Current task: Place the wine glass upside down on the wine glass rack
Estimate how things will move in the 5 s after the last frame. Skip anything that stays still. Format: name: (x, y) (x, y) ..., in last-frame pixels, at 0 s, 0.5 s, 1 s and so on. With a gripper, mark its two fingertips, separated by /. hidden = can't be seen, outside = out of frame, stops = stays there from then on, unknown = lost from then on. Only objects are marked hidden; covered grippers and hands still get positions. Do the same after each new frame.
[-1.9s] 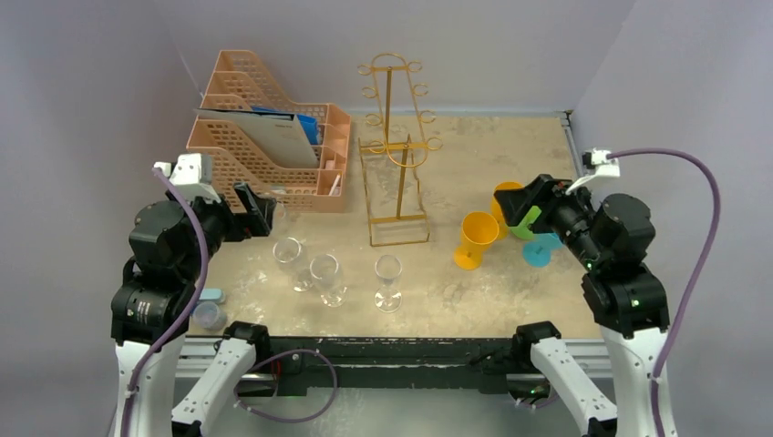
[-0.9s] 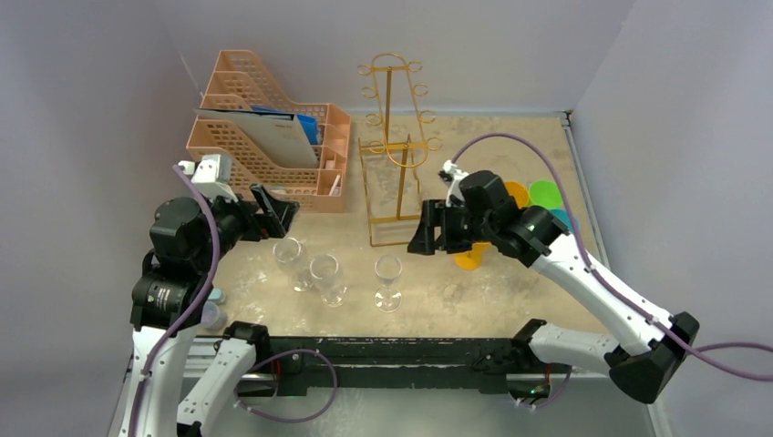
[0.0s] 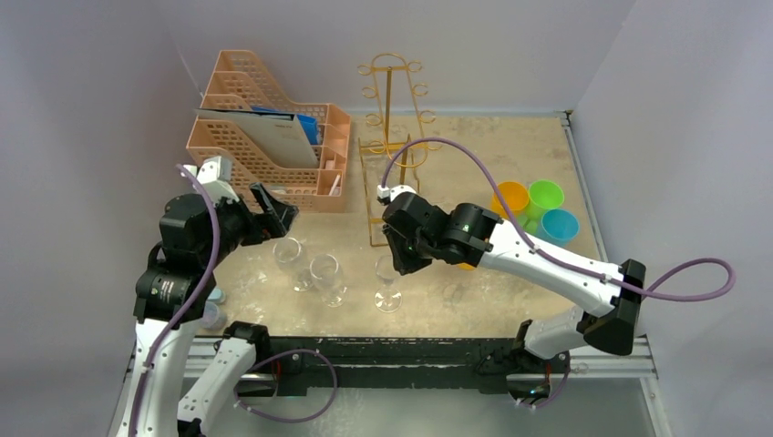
clear champagne flute: (388, 281) (389, 276) (366, 247) (343, 218) (328, 218) (318, 224) (311, 229) (307, 224) (301, 172) (320, 119) (332, 103)
robot's left gripper: (263, 214)/(296, 207) (267, 229)/(296, 214) (289, 227)/(307, 203) (293, 230)/(302, 197) (296, 232)/(294, 205) (294, 221)/(292, 209) (291, 216)/(291, 213) (283, 214)/(283, 212) (285, 167)/(287, 167) (325, 97)/(327, 98) (338, 79)/(340, 80)
robot's right gripper: (396, 265)/(402, 263) (405, 254)/(405, 254) (416, 228)/(416, 228) (377, 203)/(377, 203) (355, 201)/(355, 201) (343, 209)/(343, 209) (339, 217)/(339, 216) (360, 231)/(371, 213) (376, 242)/(390, 225) (384, 245)/(401, 231) (387, 243)/(404, 236)

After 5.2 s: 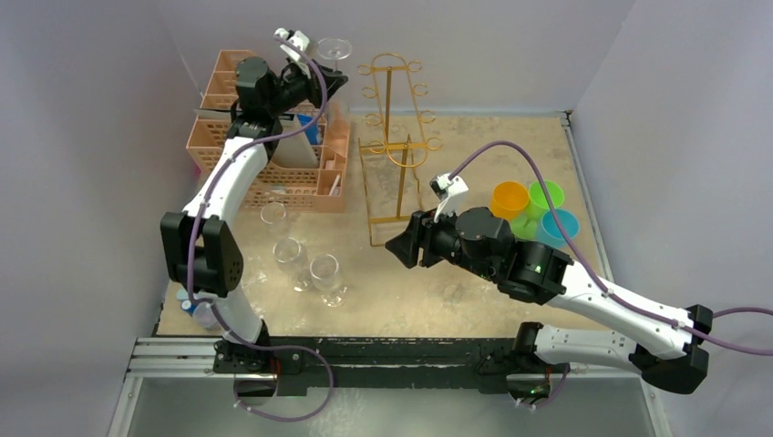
clear champagne flute: (337, 97) (347, 87) (347, 86) (350, 92) (354, 93) (356, 95) (359, 99) (363, 103) stops
robot's left gripper: (344, 75)/(346, 76) (354, 69)/(356, 71) (353, 68)/(355, 70) (356, 76)/(358, 77) (364, 78)/(365, 79) (361, 75)/(363, 77) (365, 83)/(366, 85) (372, 89)/(373, 91) (367, 90)/(374, 99) (344, 72)/(357, 83) (279, 93)/(302, 94)

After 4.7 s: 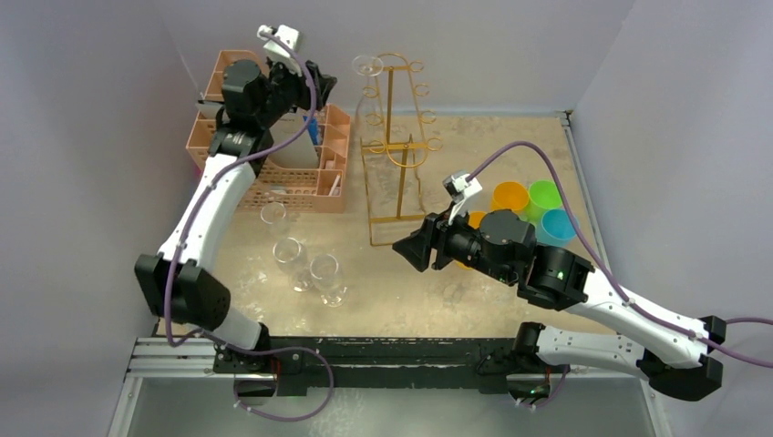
clear wine glass: (327, 278) (327, 278) (327, 278) (327, 278) (330, 281) (348, 269) (352, 246) (341, 229) (329, 227) (317, 222) (308, 219)
robot's left gripper: (315, 70)/(334, 78) (256, 142)/(283, 139) (238, 226)/(269, 220) (219, 243)/(252, 232) (218, 247)/(250, 234) (248, 249)/(274, 238) (282, 244)/(300, 224) (298, 233)/(300, 203) (306, 212)/(304, 188) (295, 224)/(293, 203) (297, 218)/(296, 207)
robot's right gripper: (394, 243)/(410, 234) (377, 253)/(394, 244) (338, 270)/(355, 258) (328, 266)/(344, 256) (337, 266)/(341, 263) (358, 260)/(358, 260) (372, 236)/(372, 236) (371, 215)/(371, 215) (359, 214)/(359, 214) (345, 210)/(345, 210) (338, 210)/(338, 210)

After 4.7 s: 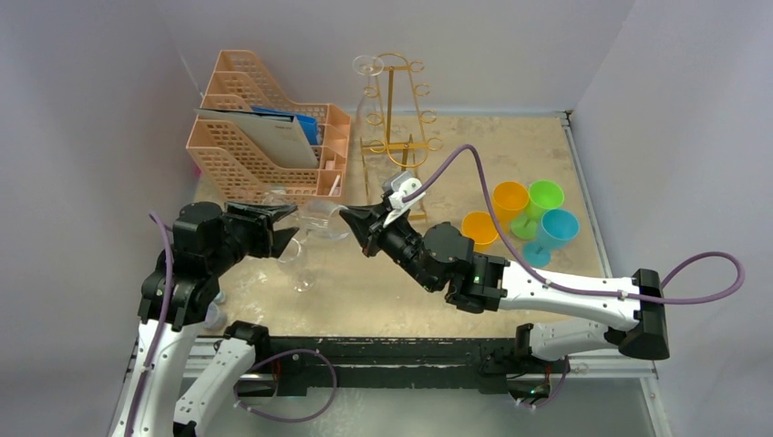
clear wine glass: (312, 218) (305, 219) (299, 220) (298, 220) (300, 202) (311, 180) (337, 136) (345, 111) (349, 113) (354, 115) (356, 119)
robot's left gripper: (296, 225)/(295, 207) (297, 218)/(295, 208) (293, 210)/(292, 207) (288, 208)/(288, 205) (295, 183)/(297, 182) (319, 158)/(321, 159) (348, 119)/(349, 120) (353, 96)/(354, 97) (353, 100)/(355, 102) (360, 102)/(361, 104) (366, 105)/(367, 106)
robot's right gripper: (342, 208)/(342, 208) (335, 212)/(335, 212) (329, 209)/(329, 209) (327, 229)/(341, 212) (366, 256)/(378, 234) (385, 259)/(398, 239) (399, 246)/(415, 229) (400, 250)/(417, 232) (393, 252)/(410, 234) (390, 255)/(405, 238) (389, 257)/(404, 239)

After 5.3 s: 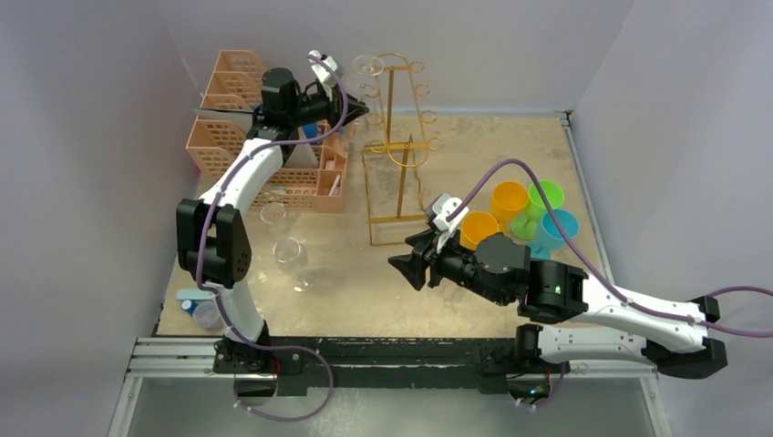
robot's left gripper: (367, 106)/(368, 108) (370, 106)/(371, 107) (373, 107)/(374, 108) (374, 109)/(375, 111) (371, 110)/(375, 117) (342, 110)/(356, 125) (305, 142)/(330, 155) (266, 210)/(297, 216) (229, 234)/(265, 234) (241, 226)/(275, 225) (257, 224)/(286, 219)
robot's right gripper: (389, 257)/(404, 240) (387, 257)/(402, 240) (386, 257)/(402, 240) (387, 257)/(402, 240) (386, 258)/(402, 240) (389, 256)/(405, 238) (385, 258)/(406, 239) (362, 270)/(383, 253) (402, 243)/(429, 235) (466, 228)/(492, 227) (462, 237)/(467, 236)

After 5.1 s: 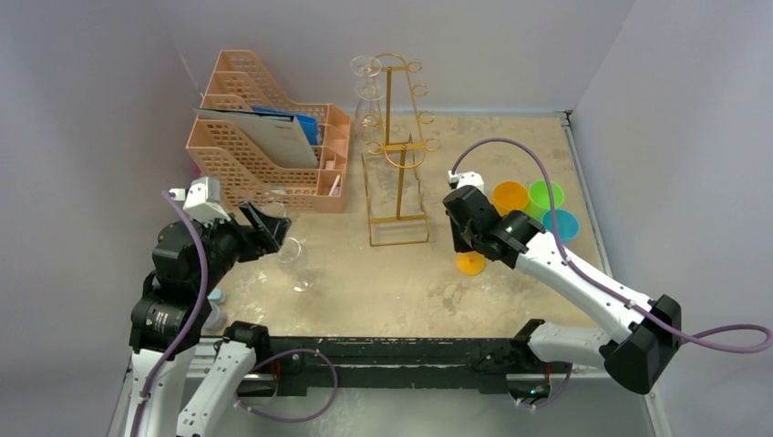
orange plastic wine glass: (478, 240) (445, 244) (399, 240) (355, 221) (320, 197) (297, 183) (292, 185) (292, 185) (296, 189) (302, 191) (315, 181)
robot's left gripper: (260, 226)/(288, 219) (265, 234)/(290, 221) (259, 251)/(274, 226) (253, 248)/(260, 223) (255, 242)/(253, 216) (266, 208)/(257, 177) (276, 182)/(274, 173) (272, 169)/(271, 167) (272, 165)/(273, 163) (297, 160)/(299, 160) (321, 158)/(322, 160)
robot's right gripper: (461, 237)/(462, 237) (446, 242)/(446, 242) (400, 245)/(400, 245) (353, 232)/(353, 232) (317, 210)/(317, 210) (306, 203)/(306, 203) (303, 209)/(303, 209) (303, 213)/(304, 210) (331, 243)/(342, 207) (368, 243)/(384, 211) (391, 213)/(417, 195)

